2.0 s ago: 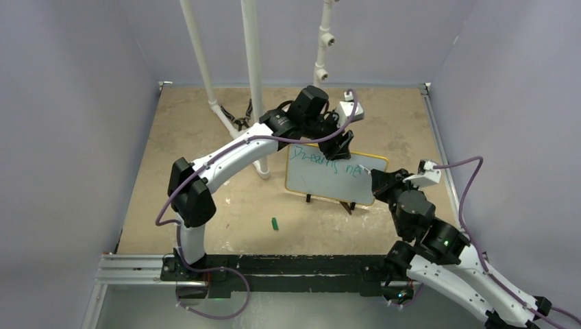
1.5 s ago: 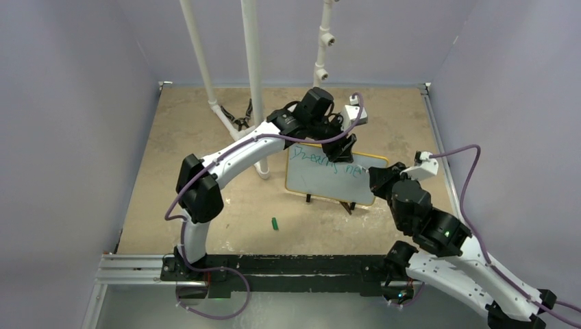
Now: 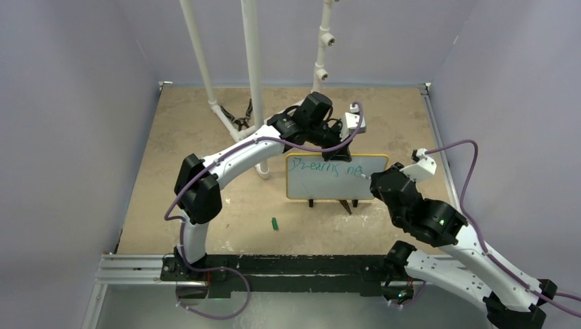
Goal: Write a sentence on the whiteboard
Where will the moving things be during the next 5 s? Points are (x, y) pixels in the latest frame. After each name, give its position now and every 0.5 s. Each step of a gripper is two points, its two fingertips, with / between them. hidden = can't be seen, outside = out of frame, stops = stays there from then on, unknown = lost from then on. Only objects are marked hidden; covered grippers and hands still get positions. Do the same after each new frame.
white marker pen: (369, 178) (373, 176) (374, 174) (373, 174) (373, 175) (377, 174) (376, 172) (373, 172) (371, 175) (370, 178) (380, 172)
robot's right gripper: (375, 174)/(376, 175) (377, 172)/(379, 173) (378, 171)/(380, 172) (378, 171)/(379, 172) (379, 171)/(381, 172) (382, 171)/(383, 172) (380, 169)/(382, 170) (377, 170)/(379, 171) (375, 171)/(376, 172) (379, 174)/(380, 176) (385, 170)/(387, 171)

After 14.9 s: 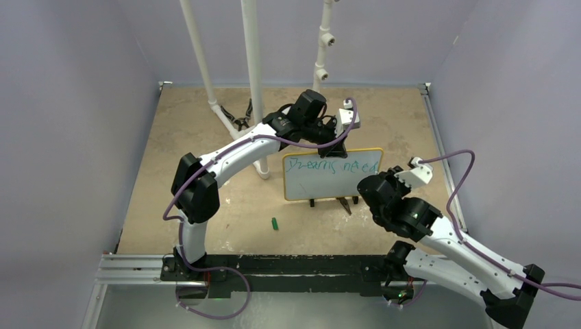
white marker pen: (378, 175) (378, 176) (385, 173) (394, 169) (389, 165) (369, 163) (347, 166) (327, 178) (321, 182) (308, 191) (305, 192)
robot's left gripper: (347, 155)/(347, 156) (347, 155)/(347, 156) (348, 155)/(348, 156) (345, 151)/(347, 160) (332, 130)/(341, 149) (289, 131)/(305, 146) (267, 161)/(282, 171) (270, 173)/(283, 183) (275, 173)/(286, 181) (277, 172)/(287, 180) (280, 173)/(287, 180)
robot's right gripper: (384, 172)/(385, 174) (385, 174)/(386, 175) (390, 173)/(392, 174) (403, 167)/(404, 168) (398, 165)/(399, 165) (379, 161)/(381, 162) (347, 164)/(348, 163) (333, 177)/(334, 176) (326, 179)/(327, 178) (310, 191)/(312, 190) (308, 190)/(309, 190)

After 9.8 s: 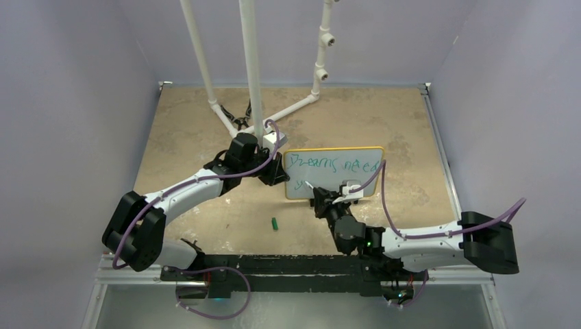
white marker pen: (312, 187) (312, 190) (313, 189) (315, 188) (317, 188) (319, 188) (317, 192) (320, 190) stops
robot's right gripper: (315, 187)/(317, 187) (315, 189)/(316, 189) (319, 190)/(320, 190) (317, 186)/(318, 186) (322, 184)/(323, 184) (321, 187)/(323, 187) (321, 190)/(322, 190) (324, 189)/(325, 190) (325, 186)/(327, 186) (326, 189)/(327, 189) (328, 190)/(330, 190)

